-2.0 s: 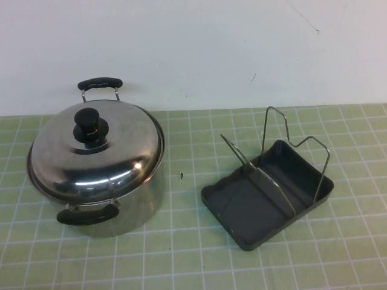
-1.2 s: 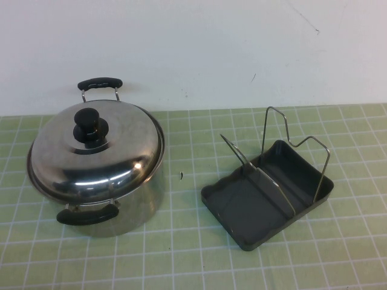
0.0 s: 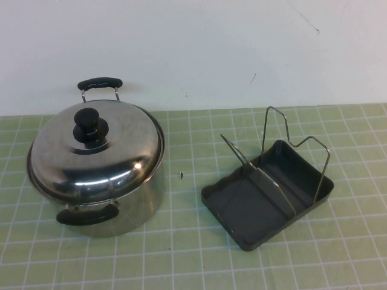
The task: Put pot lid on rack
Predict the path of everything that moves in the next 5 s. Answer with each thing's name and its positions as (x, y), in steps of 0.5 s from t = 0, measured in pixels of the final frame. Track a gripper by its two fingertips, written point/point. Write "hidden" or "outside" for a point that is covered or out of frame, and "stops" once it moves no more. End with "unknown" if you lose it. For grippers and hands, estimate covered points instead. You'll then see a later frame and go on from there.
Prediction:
steel pot lid with black knob: (96, 150) (96, 150) (96, 150) (96, 150) (97, 149) (104, 123) (154, 91) (259, 105) (323, 79) (323, 63) (349, 105)
robot's left gripper: outside outside outside (75, 91)/(114, 98) (89, 111)/(121, 116) (97, 89)/(116, 93) (113, 24)/(132, 28) (217, 40)/(237, 43) outside/(319, 6) outside (328, 5)/(360, 24)

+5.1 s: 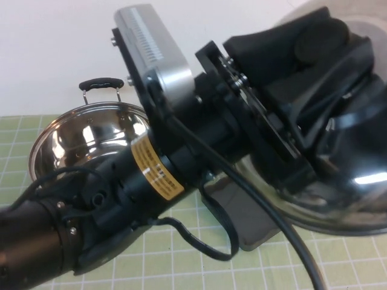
steel pot lid with black knob: (354, 114) (381, 108) (386, 63) (342, 79) (292, 118) (277, 127) stops
black lid rack with wire supports: (267, 187) (267, 187) (267, 187) (267, 187) (267, 187) (265, 178) (263, 170) stops
robot's left gripper: (345, 14)/(378, 35) (367, 43)/outside (325, 58)/outside (209, 93)/(213, 96) (147, 149)/(148, 149) (149, 157)/(150, 157) (148, 158)/(148, 158) (137, 173)/(137, 173) (128, 176)/(128, 176) (56, 160)/(56, 160) outside
robot's right gripper: outside outside outside (352, 109)/(355, 103) (283, 133)/(285, 127) (272, 153)/(275, 148) (265, 138)/(269, 133) (264, 135)/(280, 116) (283, 108)/(300, 80) (349, 92)/(361, 66) outside

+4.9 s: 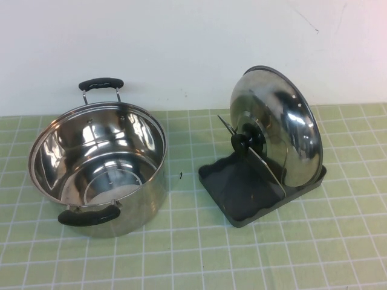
robot's left gripper: outside outside (61, 275)/(61, 275) (58, 277)/(58, 277) outside outside outside outside outside stops

